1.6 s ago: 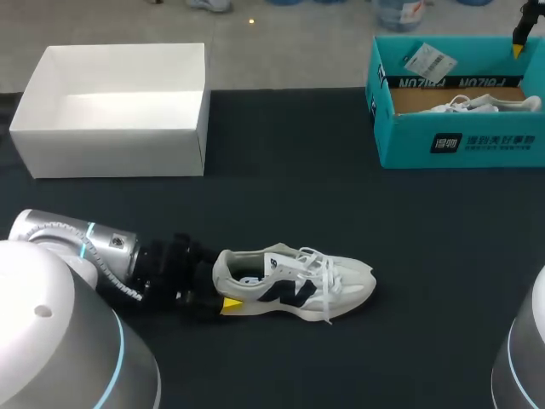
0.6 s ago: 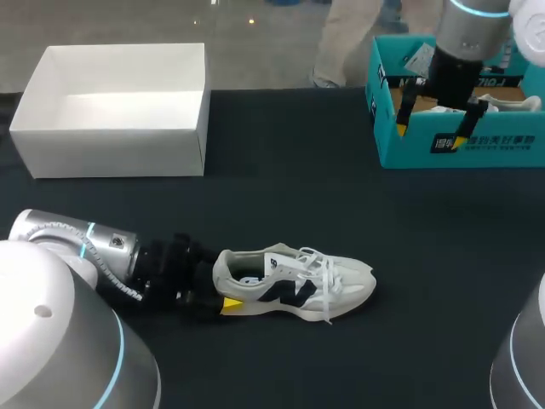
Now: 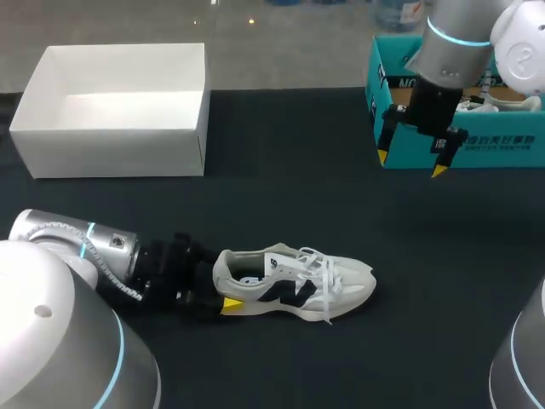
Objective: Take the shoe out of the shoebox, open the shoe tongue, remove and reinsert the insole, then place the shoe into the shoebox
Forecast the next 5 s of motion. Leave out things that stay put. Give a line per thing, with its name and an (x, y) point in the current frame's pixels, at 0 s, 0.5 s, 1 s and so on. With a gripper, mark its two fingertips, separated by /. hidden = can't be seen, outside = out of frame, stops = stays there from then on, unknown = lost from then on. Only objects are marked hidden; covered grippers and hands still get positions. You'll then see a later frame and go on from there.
robot's right gripper: (386, 162)/(430, 174) (372, 171)/(417, 180) (323, 193)/(372, 199) (280, 221)/(329, 229) (262, 247)/(310, 252) (246, 254)/(294, 256) (258, 273)/(305, 271) (269, 272)/(311, 270) (291, 269)/(299, 269) (328, 275)/(329, 275) (359, 286)/(361, 287)

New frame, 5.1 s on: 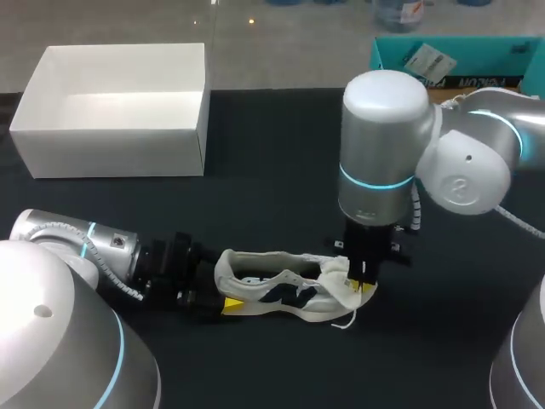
robot's right gripper: (360, 289)/(362, 290) (348, 286)/(373, 294) (312, 236)/(362, 247) (277, 228)/(327, 219) (262, 239)/(300, 214) (279, 238)/(285, 228) (282, 233)/(282, 233) (278, 255)/(278, 255) (277, 256)/(277, 256) (280, 269)/(280, 269) (273, 286)/(273, 286)

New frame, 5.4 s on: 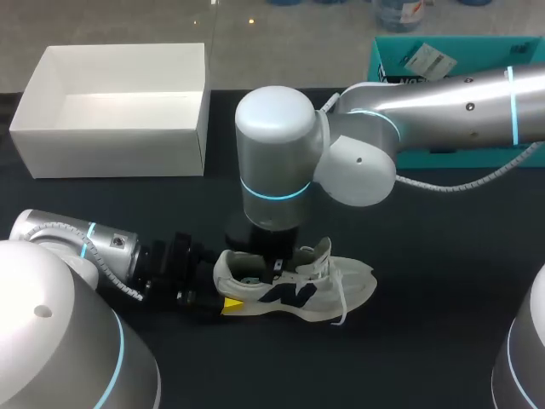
black insole: (291, 289) (291, 290) (291, 290) (292, 290) (294, 286) (292, 278) (283, 271) (276, 265) (271, 262) (267, 259) (266, 259)
robot's right gripper: (277, 282)/(277, 282) (275, 286)/(278, 273) (273, 294)/(277, 283) (278, 290)/(278, 289) (283, 280)/(283, 280) (290, 267)/(290, 267) (271, 246)/(271, 246) (260, 260)/(260, 244) (265, 254)/(265, 253) (254, 243)/(254, 242) (257, 256)/(257, 246)

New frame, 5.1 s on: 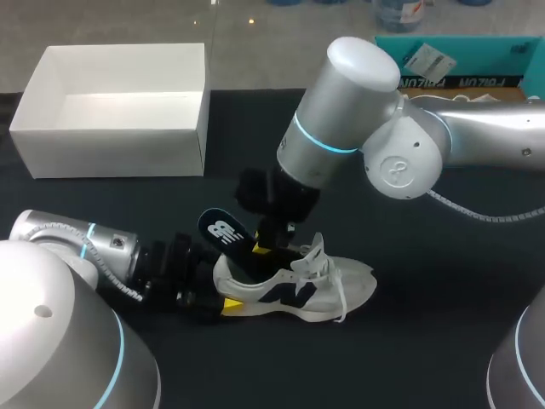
black insole: (267, 259) (254, 229) (264, 198) (271, 171) (274, 160) (304, 151) (332, 155) (349, 163) (345, 178) (348, 192) (349, 199)
robot's right gripper: (258, 253)/(257, 249) (251, 220)/(251, 219) (263, 169)/(263, 168) (272, 168)/(272, 166) (272, 154)/(272, 153) (307, 145)/(307, 144) (344, 153)/(344, 152) (356, 156)/(356, 154) (352, 178)/(352, 178) (356, 185)/(356, 184) (359, 190)/(359, 190)

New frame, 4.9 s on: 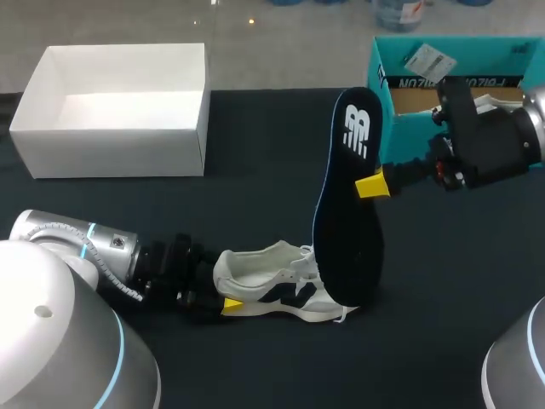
robot's left gripper: (245, 272)/(242, 305) (244, 271)/(241, 305) (241, 266)/(236, 303) (242, 265)/(237, 301) (239, 263)/(233, 300) (230, 258)/(225, 297) (226, 251)/(222, 291) (222, 245)/(219, 285) stops

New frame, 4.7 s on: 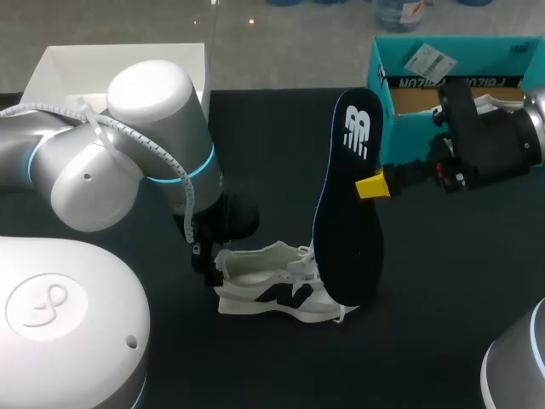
white sneaker: (291, 282) (291, 282) (291, 282) (291, 282) (291, 282) (289, 278) (272, 255) (265, 252) (267, 241) (267, 244) (268, 247)
robot's left gripper: (224, 245)/(220, 285) (224, 245)/(220, 285) (244, 229)/(241, 271) (272, 227)/(271, 265) (286, 242)/(286, 262) (277, 255)/(277, 257) (267, 227)/(265, 230) (267, 228)/(265, 229) (271, 218)/(268, 218) (278, 219)/(275, 218) (283, 226)/(280, 225)

